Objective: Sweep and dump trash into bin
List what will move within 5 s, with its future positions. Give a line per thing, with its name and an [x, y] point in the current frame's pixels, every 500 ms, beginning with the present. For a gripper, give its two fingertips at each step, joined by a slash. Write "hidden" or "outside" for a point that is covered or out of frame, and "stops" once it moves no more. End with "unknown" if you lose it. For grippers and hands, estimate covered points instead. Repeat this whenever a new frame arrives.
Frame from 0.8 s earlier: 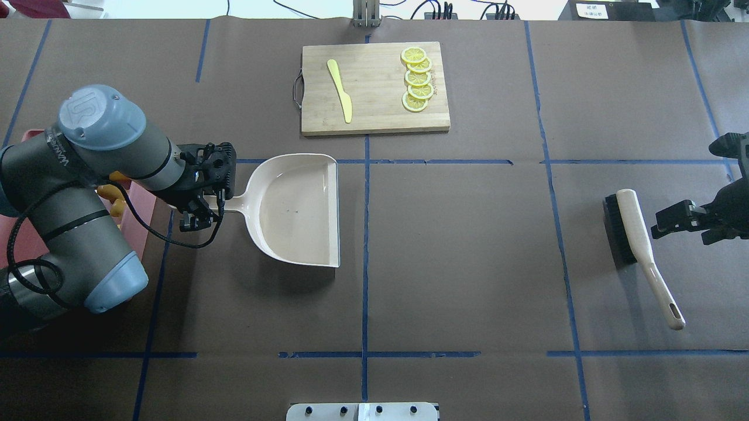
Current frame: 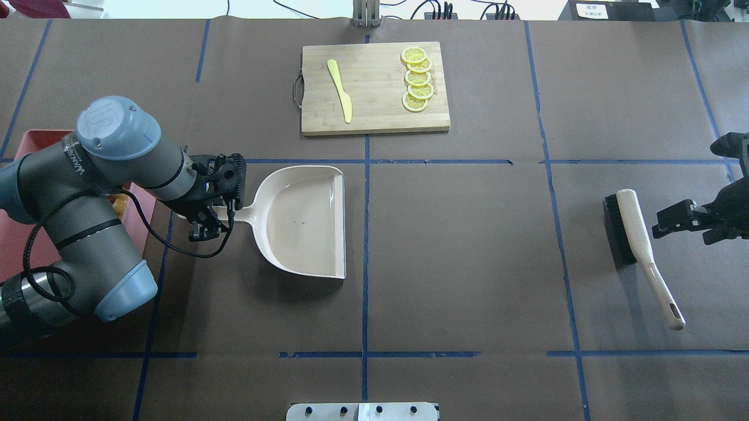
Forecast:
robot's left gripper: [226, 217]/[225, 232] [233, 227]/[231, 242] [232, 209]/[230, 239] [232, 196]/[232, 240] [202, 167]/[216, 212] [105, 133]/[134, 171] [6, 125]/[47, 146] outside outside outside outside
robot's right gripper: [653, 234]/[699, 239] [653, 234]/[699, 239] [653, 234]/[699, 239] [655, 231]/[701, 237] [655, 224]/[701, 231] [650, 216]/[697, 222] [652, 209]/[699, 216] [672, 192]/[719, 201] [701, 181]/[748, 187] [746, 177]/outside outside

